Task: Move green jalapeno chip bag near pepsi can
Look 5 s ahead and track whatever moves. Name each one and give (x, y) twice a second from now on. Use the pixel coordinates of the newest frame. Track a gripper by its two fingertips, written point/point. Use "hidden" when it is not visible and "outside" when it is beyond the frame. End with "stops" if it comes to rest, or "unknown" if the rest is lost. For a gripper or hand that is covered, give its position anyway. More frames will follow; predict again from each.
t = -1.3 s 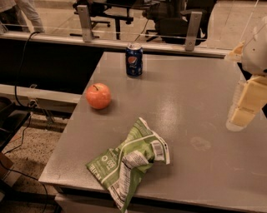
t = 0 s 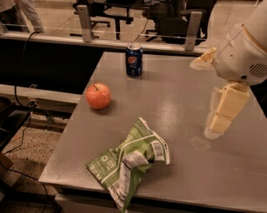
green jalapeno chip bag: (129, 161) (129, 161) (129, 161) (129, 161) (129, 161) (131, 155) (133, 148) (139, 133) (154, 104) (160, 92) (164, 82)
robot gripper: (191, 66)/(210, 136) (164, 82)/(189, 155) (144, 95)/(172, 171) (131, 107)/(161, 183) (123, 116)/(154, 191) (129, 119)/(151, 171) (135, 122)/(148, 151) (144, 114)/(150, 128) (159, 88)/(164, 101) (167, 77)/(170, 89) (169, 69)/(171, 81)

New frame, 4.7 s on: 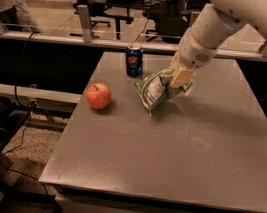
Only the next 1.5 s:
green jalapeno chip bag: (163, 87) (164, 80) (166, 76) (168, 79)
robot gripper: (169, 74)/(172, 86) (169, 67)/(171, 78) (171, 65)/(172, 76) (171, 60)/(173, 84)

